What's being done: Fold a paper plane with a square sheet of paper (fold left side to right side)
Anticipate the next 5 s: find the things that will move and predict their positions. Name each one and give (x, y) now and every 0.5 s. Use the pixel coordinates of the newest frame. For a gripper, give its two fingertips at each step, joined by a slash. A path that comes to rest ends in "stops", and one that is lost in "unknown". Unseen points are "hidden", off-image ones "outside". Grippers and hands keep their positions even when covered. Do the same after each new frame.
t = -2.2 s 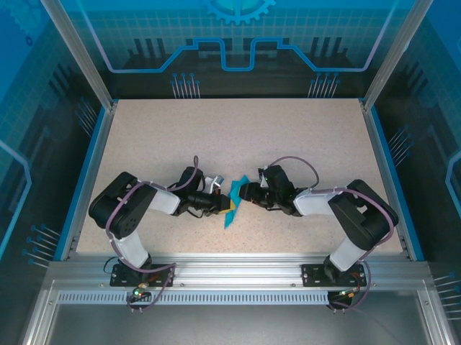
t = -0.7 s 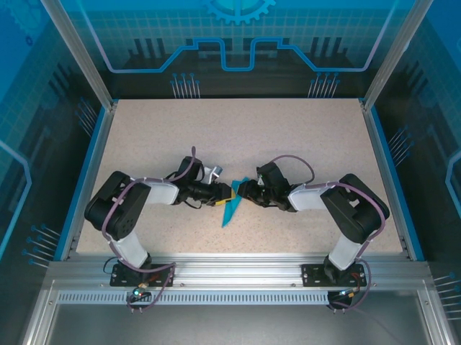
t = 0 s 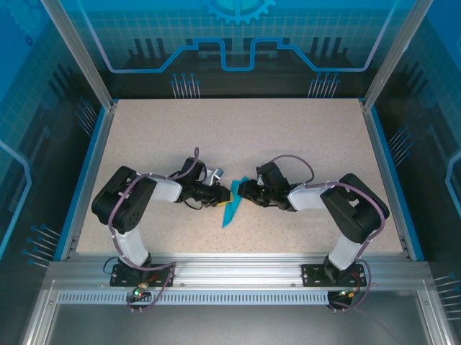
robot's right gripper: (239, 192)/(246, 195) (238, 187)/(248, 192) (237, 182)/(249, 188) (235, 181)/(247, 187) stops

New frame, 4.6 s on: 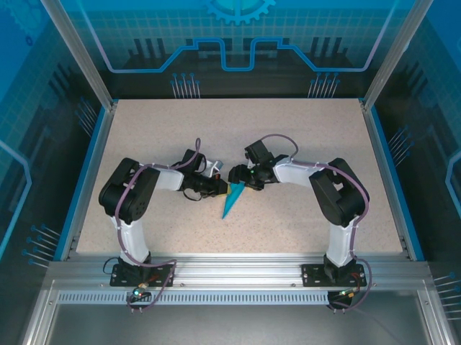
robot's left gripper: (230, 192)/(230, 192) (229, 193)/(230, 193) (229, 193)/(230, 193) (230, 193)/(230, 193) (230, 193)/(230, 193) (230, 193)/(230, 193) (230, 193)/(230, 193) (230, 193)/(230, 193) (224, 188)/(228, 186) (235, 205)/(238, 205) (236, 208)/(239, 208)
robot's right gripper: (232, 181)/(246, 185) (232, 181)/(246, 185) (231, 180)/(246, 184) (238, 181)/(251, 185) (238, 179)/(241, 179) (239, 182)/(241, 183) (240, 184)/(243, 184) stops

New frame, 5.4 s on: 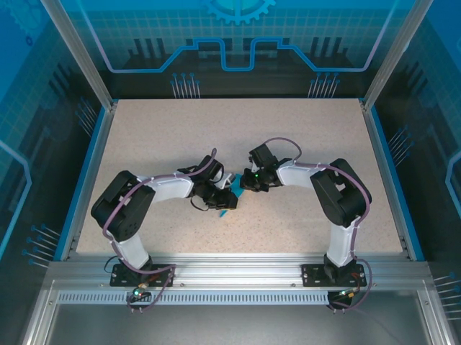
robot's right gripper: (242, 186)/(244, 187) (242, 186)/(244, 187) (242, 186)/(244, 187) (243, 186)/(244, 187) (243, 186)/(245, 187) (244, 187)/(246, 187) (237, 192)/(238, 192) (233, 194)/(234, 194) (235, 194)/(236, 194) (242, 188)/(242, 188) (248, 181)/(249, 182)

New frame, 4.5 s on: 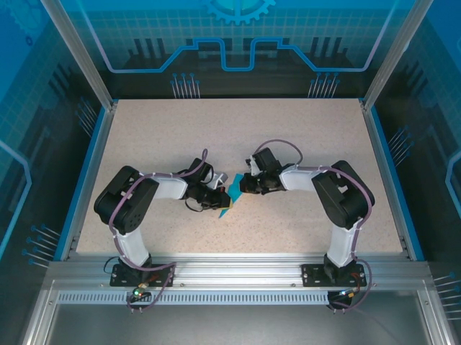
robot's right gripper: (241, 188)/(242, 188) (248, 181)/(249, 182) (258, 169)/(258, 170) (237, 185)/(238, 185) (238, 190)/(239, 190) stops

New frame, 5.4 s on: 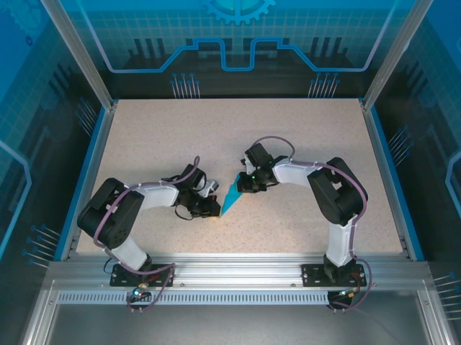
blue paper plane: (236, 189) (239, 187) (240, 187) (237, 189) (235, 195) (239, 203) (248, 202) stops
robot's left gripper: (219, 216)/(220, 216) (213, 212)/(217, 211) (200, 191)/(214, 188) (199, 190)/(214, 187) (197, 189)/(213, 186) (195, 189)/(212, 186) (192, 188)/(211, 185) stops
robot's right gripper: (240, 190)/(241, 190) (242, 187)/(244, 187) (242, 176)/(258, 176) (238, 190)/(247, 191) (232, 184)/(232, 184) (252, 204)/(254, 204) (257, 198)/(268, 197) (243, 215)/(264, 210) (244, 215)/(257, 211) (249, 215)/(255, 213) (250, 217)/(254, 215)

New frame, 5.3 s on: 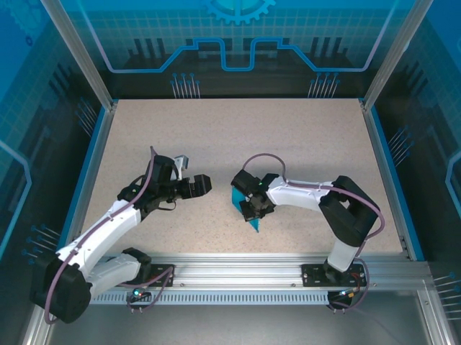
blue paper plane: (248, 202) (251, 182) (254, 163) (256, 151) stops
robot's left gripper: (189, 188)/(209, 184) (189, 186)/(209, 183) (191, 186)/(211, 185) (191, 188)/(211, 187) (190, 190)/(210, 189) (190, 190)/(210, 189) (186, 187)/(207, 185) (151, 169)/(176, 162) (141, 169)/(167, 165) (157, 162)/(180, 165) (154, 160)/(177, 161)
robot's right gripper: (252, 215)/(253, 215) (258, 171)/(259, 171) (257, 160)/(258, 160) (255, 163)/(257, 163) (254, 163)/(257, 163) (255, 160)/(259, 160) (258, 160)/(268, 160) (295, 166)/(322, 168) (309, 178)/(335, 180) (297, 167)/(322, 163) (297, 163)/(321, 159)

